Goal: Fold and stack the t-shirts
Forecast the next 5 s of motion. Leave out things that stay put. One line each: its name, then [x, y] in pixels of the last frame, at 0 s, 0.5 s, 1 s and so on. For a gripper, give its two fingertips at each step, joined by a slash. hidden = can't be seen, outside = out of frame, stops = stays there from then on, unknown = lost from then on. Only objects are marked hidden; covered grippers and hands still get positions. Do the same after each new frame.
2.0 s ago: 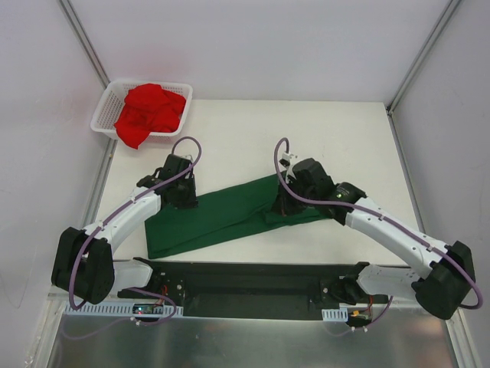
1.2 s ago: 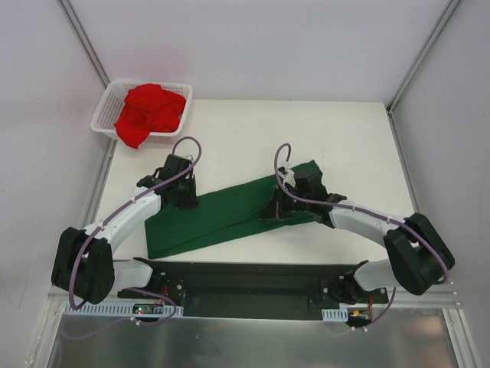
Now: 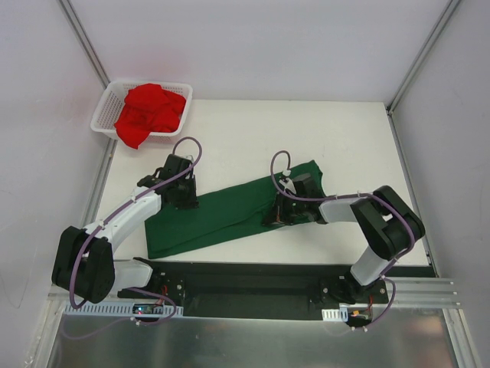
green t-shirt: [242, 209] [242, 209] [242, 209] [240, 207] [235, 202] [234, 200] [233, 197] stops
robot's right gripper: [262, 222]/[262, 222] [268, 193]/[268, 193] [297, 212]/[297, 212] [297, 211]/[297, 211] [294, 190]/[294, 190] [288, 162]/[288, 162] [286, 161]/[286, 161] [301, 155]/[301, 155] [288, 157]/[288, 157] [297, 161]/[297, 161] [307, 197]/[307, 197]

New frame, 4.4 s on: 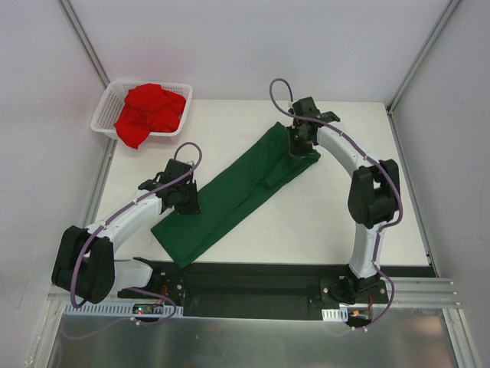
green t-shirt: [233, 195] [233, 195] [233, 195] [233, 195] [233, 195] [233, 195] [232, 194] [236, 194] [245, 197] [255, 200] [262, 202]
robot's left gripper: [200, 211]/[200, 211] [200, 210]/[200, 210] [199, 206]/[199, 206] [185, 189]/[185, 189] [179, 199]/[179, 199] [182, 200]/[182, 200] [188, 202]/[188, 202] [203, 211]/[203, 211] [220, 222]/[220, 222] [239, 230]/[239, 230] [253, 234]/[253, 234]
robot's right gripper: [292, 159]/[292, 159] [307, 189]/[307, 189] [302, 199]/[302, 199] [301, 198]/[301, 198] [296, 181]/[296, 181] [296, 179]/[296, 179] [294, 173]/[294, 173] [289, 161]/[289, 161] [284, 156]/[284, 156] stops

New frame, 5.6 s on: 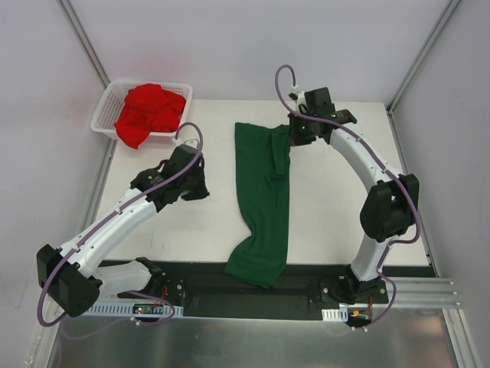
robot's left gripper: [207, 192]/[207, 192] [197, 180]/[197, 180] [192, 176]/[192, 176] [191, 175]/[192, 175] [192, 175]/[193, 175] [191, 175]/[191, 175] [202, 172]/[202, 172] [246, 186]/[246, 187] [265, 178]/[265, 178] [258, 164]/[258, 164] [261, 155]/[262, 155]
robot's right gripper: [288, 144]/[288, 144] [268, 172]/[268, 172] [261, 170]/[261, 170] [264, 163]/[264, 163] [264, 164]/[264, 164] [264, 157]/[264, 157] [269, 154]/[269, 154] [322, 120]/[322, 120] [325, 134]/[325, 134] [325, 137]/[325, 137] [326, 139]/[326, 139]

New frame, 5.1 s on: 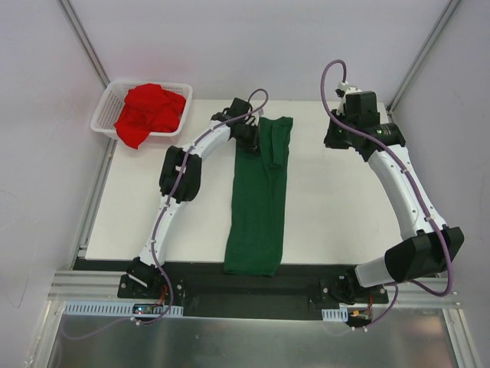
green t-shirt: [259, 195] [256, 192] [255, 192] [255, 192] [259, 187] [263, 176] [258, 168] [255, 169] stops
robot's left gripper: [260, 154]/[260, 154] [247, 140]/[247, 140] [250, 146]/[251, 146] [255, 178]/[255, 178] [255, 192]/[255, 193] [262, 178]/[262, 178] [251, 171]/[251, 171] [235, 164]/[258, 171] [211, 214]/[234, 220] [206, 233]/[227, 236] [210, 234]/[231, 237]
robot's right gripper: [326, 141]/[326, 141] [326, 143]/[326, 143] [323, 145]/[323, 145] [319, 153]/[319, 153] [318, 154]/[318, 154] [319, 154]/[319, 154] [319, 154]/[319, 154] [317, 165]/[319, 166] [308, 201]/[317, 201] [283, 228]/[292, 229] [272, 233]/[283, 235]

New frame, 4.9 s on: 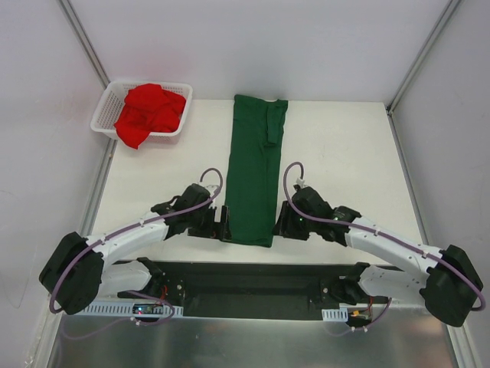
robot's left gripper: [210, 234]/[231, 237] [213, 232]/[233, 235] [218, 231]/[237, 234] [219, 231]/[237, 233] [220, 231]/[238, 234] [221, 231]/[238, 234] [225, 232]/[236, 234] [225, 237]/[230, 237] [227, 237]/[228, 237] [228, 237]/[228, 237] [224, 235]/[224, 235]
robot's right gripper: [273, 232]/[283, 235] [269, 239]/[280, 243] [265, 237]/[276, 242] [263, 232]/[274, 236] [264, 234]/[275, 238] [265, 237]/[275, 241] [266, 238]/[274, 241] [266, 238]/[272, 240] stops

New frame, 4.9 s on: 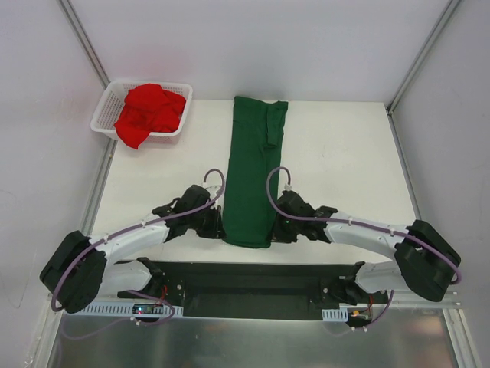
green t-shirt: [253, 171] [252, 179] [253, 181] [253, 173] [253, 170] stops
robot's left gripper: [225, 235]/[225, 235] [221, 241]/[222, 241] [224, 236]/[224, 237] [226, 220]/[226, 220] [229, 212]/[229, 212] [228, 193]/[228, 193] [229, 192]/[230, 192] [233, 186]/[234, 186] [218, 180]/[241, 182] [215, 179]/[239, 181] [226, 167]/[246, 171]
robot's right gripper: [268, 239]/[268, 239] [273, 241]/[273, 241] [281, 236]/[282, 236] [281, 222]/[281, 222] [282, 209]/[282, 209] [280, 194]/[280, 194] [277, 190]/[277, 190] [279, 183]/[279, 183] [277, 178]/[288, 179] stops

